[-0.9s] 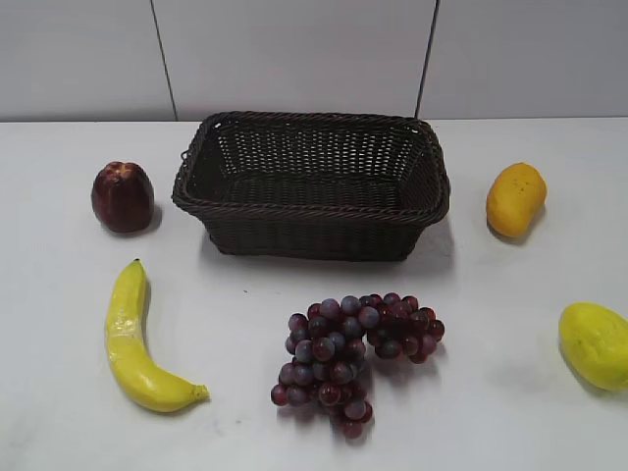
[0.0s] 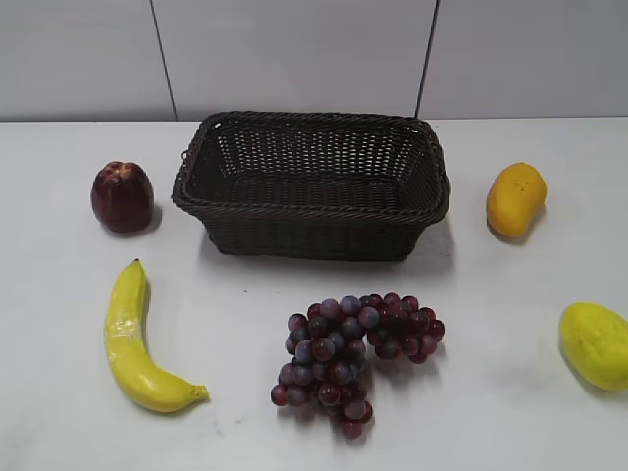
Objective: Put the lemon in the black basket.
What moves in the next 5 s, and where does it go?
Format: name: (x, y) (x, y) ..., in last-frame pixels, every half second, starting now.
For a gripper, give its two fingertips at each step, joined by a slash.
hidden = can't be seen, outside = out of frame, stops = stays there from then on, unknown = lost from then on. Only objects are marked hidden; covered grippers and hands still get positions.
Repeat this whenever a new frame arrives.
yellow lemon: (598, 345) (598, 345) (598, 345) (598, 345) (601, 345) (547, 207) (452, 175) (352, 180) (331, 185) stops
robot's right gripper: outside outside (622, 331)/outside (582, 325)/outside (579, 365)/outside (550, 281)/(605, 280) (375, 92)/(421, 83) (309, 170)/(348, 163) (307, 191)/(351, 182) (310, 141)/(354, 133) (448, 106)/(499, 103)

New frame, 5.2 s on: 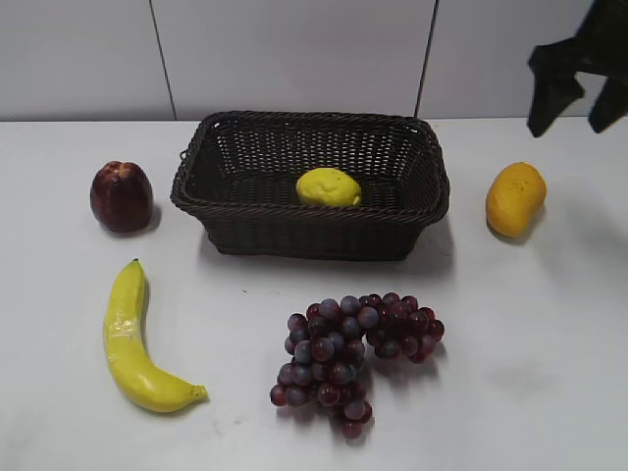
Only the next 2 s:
robot's right gripper: (520, 123)/(574, 122) (626, 229)/outside outside outside outside

